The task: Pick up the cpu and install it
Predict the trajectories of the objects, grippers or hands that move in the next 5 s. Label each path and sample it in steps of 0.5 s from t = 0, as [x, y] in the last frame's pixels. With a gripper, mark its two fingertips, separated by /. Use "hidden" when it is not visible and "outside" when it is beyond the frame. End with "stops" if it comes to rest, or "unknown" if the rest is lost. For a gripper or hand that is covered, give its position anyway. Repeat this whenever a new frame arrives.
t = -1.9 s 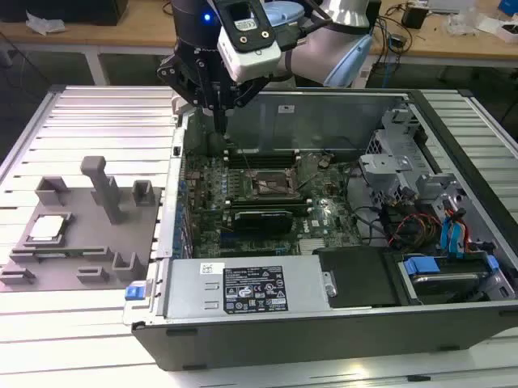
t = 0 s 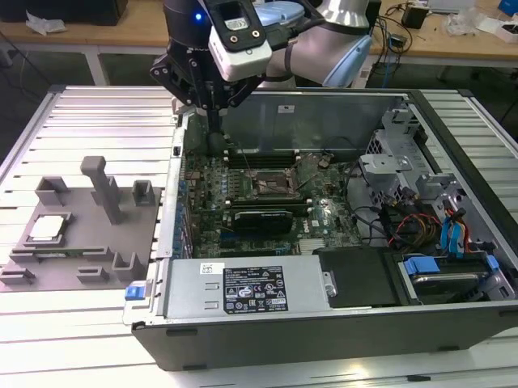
gripper: [216, 130]/[215, 130] [212, 130]/[212, 130] [208, 130]/[208, 130] [203, 130]/[203, 130] [198, 130]/[198, 130] [193, 129]/[193, 129] [188, 129]/[187, 129] [183, 129]/[183, 128] [177, 128]/[176, 128] [171, 128]/[170, 128] [164, 127]/[164, 127]

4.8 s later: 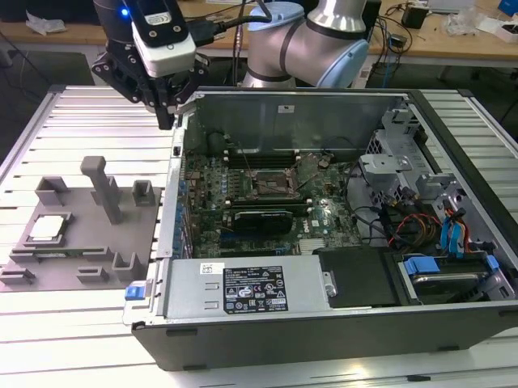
gripper: [167, 128]/[166, 128] [160, 127]/[159, 127] [153, 127]/[153, 127] [144, 126]/[144, 126] [137, 125]/[136, 125] [132, 125]/[132, 125] [125, 126]/[125, 126] [118, 126]/[117, 126] [110, 127]/[109, 127] [104, 127]/[103, 127] [97, 127]/[97, 127]

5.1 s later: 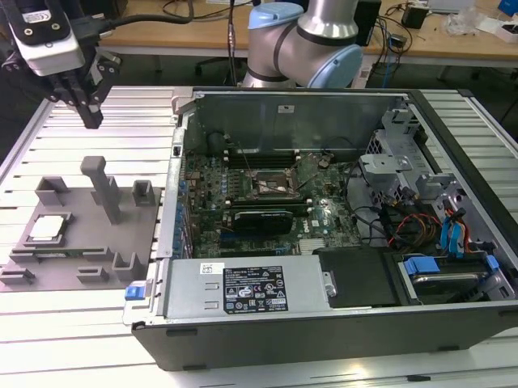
gripper: [96, 126]/[95, 126] [90, 126]/[89, 126] [84, 126]/[83, 126] [76, 127]/[76, 127] [69, 132]/[69, 132] [65, 136]/[65, 136] [61, 138]/[61, 138] [57, 142]/[56, 142] [54, 147]/[53, 147] [52, 150]/[52, 150] [51, 152]/[51, 152]

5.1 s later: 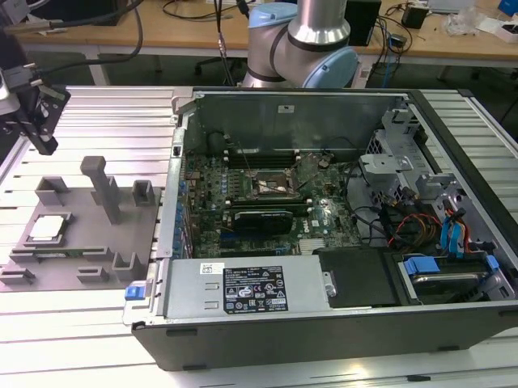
gripper: [51, 153]/[51, 153] [50, 156]/[49, 156] [49, 158]/[49, 158] [48, 161]/[48, 161] [47, 164]/[46, 163] [45, 167]/[45, 167] [45, 167]/[45, 167] [45, 168]/[45, 168] [45, 168]/[45, 168] [41, 168]/[41, 168] [38, 168]/[37, 168]

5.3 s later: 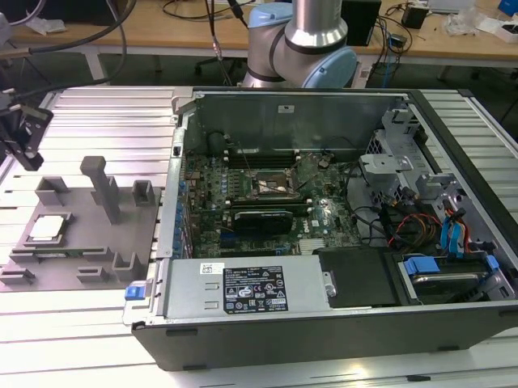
gripper: [37, 168]/[36, 168] [34, 169]/[34, 169] [32, 170]/[32, 170] [31, 172]/[31, 172] [31, 175]/[30, 175] [31, 176]/[30, 176] [31, 178]/[30, 178] [31, 180]/[31, 180] [31, 184]/[31, 184] [32, 187]/[31, 187] [33, 190]/[32, 190]

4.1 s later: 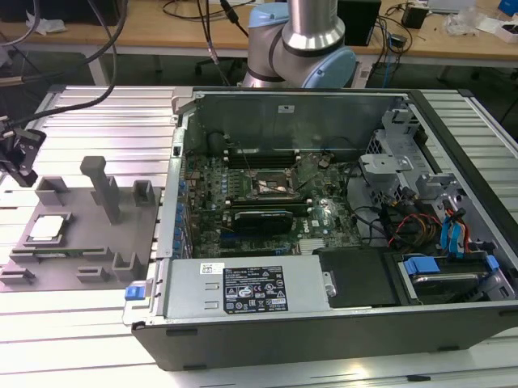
gripper: [31, 185]/[31, 185] [32, 188]/[31, 188] [33, 190]/[32, 190] [33, 192]/[33, 192] [34, 193]/[33, 193] [34, 194]/[34, 194] [35, 195]/[34, 195] [36, 197]/[36, 197] [36, 200]/[36, 200] [36, 205]/[35, 205] [36, 210]/[36, 210]

